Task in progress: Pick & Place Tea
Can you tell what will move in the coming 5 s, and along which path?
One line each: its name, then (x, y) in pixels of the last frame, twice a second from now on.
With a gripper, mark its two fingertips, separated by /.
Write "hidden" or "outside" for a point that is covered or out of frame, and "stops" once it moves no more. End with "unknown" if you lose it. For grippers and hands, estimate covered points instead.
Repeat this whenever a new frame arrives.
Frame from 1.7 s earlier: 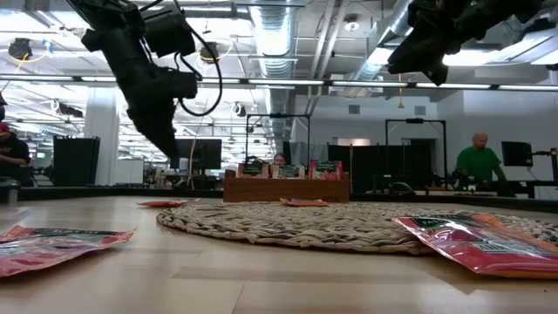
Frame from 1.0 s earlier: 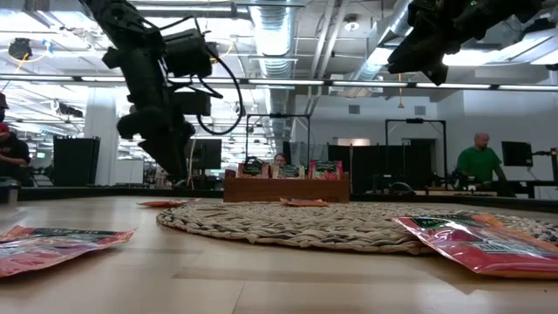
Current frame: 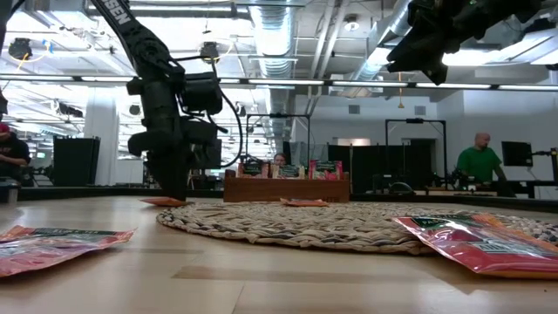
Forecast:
orange tea packet: (167, 201) (171, 200) (176, 199) (197, 181) (228, 152) (255, 132) (259, 151) (253, 164) (252, 167) stops
robot's left gripper: (178, 212)/(172, 211) (178, 211)/(174, 211) (178, 211)/(176, 211) (197, 195)/(197, 195) (231, 137)/(231, 137) (257, 124)/(257, 124) (262, 141)/(262, 141) (256, 153)/(256, 153) (254, 157)/(254, 157) stops

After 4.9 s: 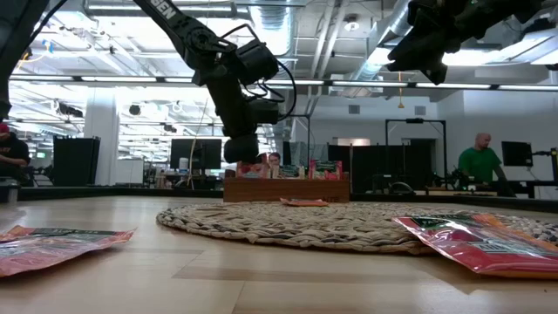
orange tea packet: (253, 169) (253, 169) (253, 169) (253, 171) (253, 181) stops
robot's left gripper: (254, 160)/(254, 160) (254, 160)/(254, 160) (255, 161)/(255, 161) (255, 160)/(255, 162) (247, 142)/(247, 149) (276, 88)/(278, 92) (296, 104)/(300, 102) (300, 105)/(305, 101) (305, 126)/(309, 123) (306, 161)/(310, 162) (308, 171)/(313, 171)
robot's right gripper: (388, 60)/(388, 68) (388, 60)/(388, 68) (388, 60)/(388, 68) (388, 60)/(388, 68) (388, 60)/(388, 68) (387, 59)/(387, 68) (390, 61)/(389, 69) (397, 35)/(395, 43) (419, 33)/(417, 44) stops

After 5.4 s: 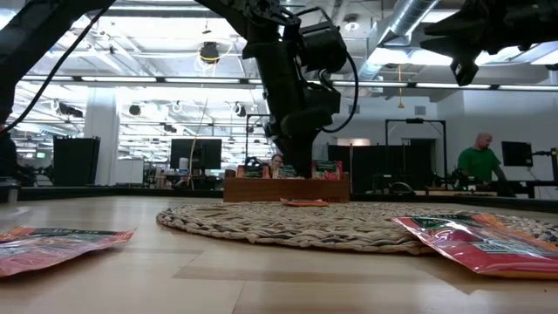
robot's left gripper: (303, 175)/(307, 177) (306, 186)/(310, 187) (300, 195)/(304, 197) (296, 198)/(299, 199) (297, 209)/(300, 209) (298, 210)/(301, 210) (300, 206)/(301, 206) (299, 177)/(300, 176) (301, 93)/(301, 93) (316, 127)/(316, 127) (308, 145)/(312, 142)

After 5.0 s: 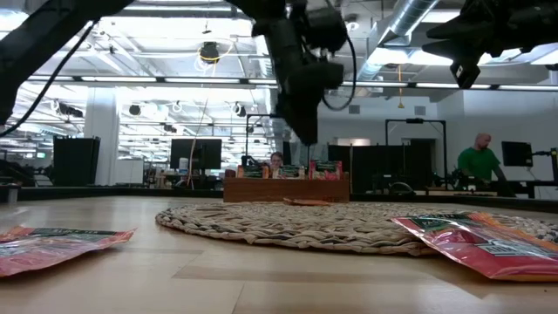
orange tea packet: (307, 202) (307, 202) (308, 202) (309, 200) (308, 199) (306, 190) (294, 151) (275, 115) (259, 133) (252, 155) (253, 163)
magenta tea packet: (492, 245) (492, 245) (492, 245) (494, 246) (500, 249) (512, 252) stops
robot's left gripper: (308, 145)/(312, 142) (300, 188)/(307, 187) (297, 201)/(303, 200) (293, 217)/(298, 218) (294, 215)/(296, 215) (296, 200)/(297, 200) (292, 143)/(292, 143) (272, 112)/(272, 112) (258, 127)/(258, 127) (246, 152)/(246, 152) (250, 157)/(250, 157)

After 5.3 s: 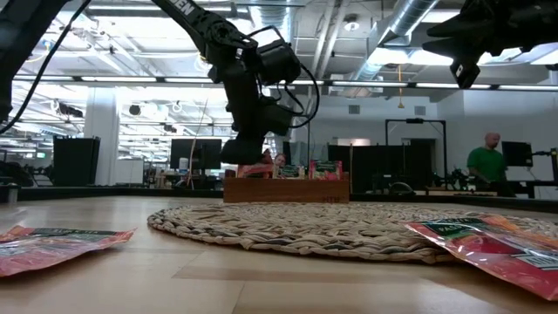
orange tea packet: (255, 165) (255, 168) (248, 177) stops
robot's left gripper: (258, 158)/(258, 158) (255, 163)/(255, 163) (247, 171)/(247, 171) (248, 172)/(248, 172) (246, 169)/(245, 170) (247, 160)/(244, 168) (249, 90)/(250, 98) (209, 54)/(211, 45) (158, 35)/(158, 10) (117, 79)/(103, 26) (143, 97)/(111, 55)

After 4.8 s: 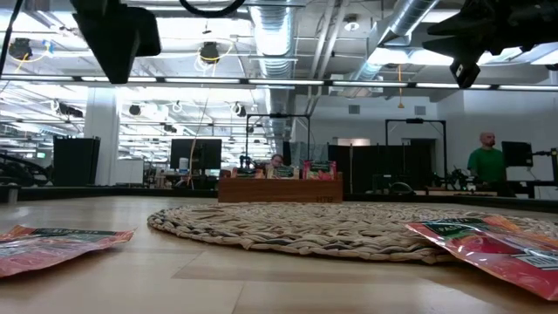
orange tea packet: (47, 247) (47, 247) (47, 247) (47, 246) (59, 241) (78, 201) (148, 124) (229, 96) (247, 116) (248, 139) (248, 159)
robot's left gripper: (116, 81)/(89, 19) (109, 160)/(45, 127) (113, 211)/(60, 199) (81, 248)/(5, 270) (82, 252)/(44, 267) (87, 221)/(83, 222) (170, 107)/(170, 107) (234, 93)/(234, 93) (260, 104)/(260, 104) (255, 134)/(255, 134) (252, 154)/(252, 154)

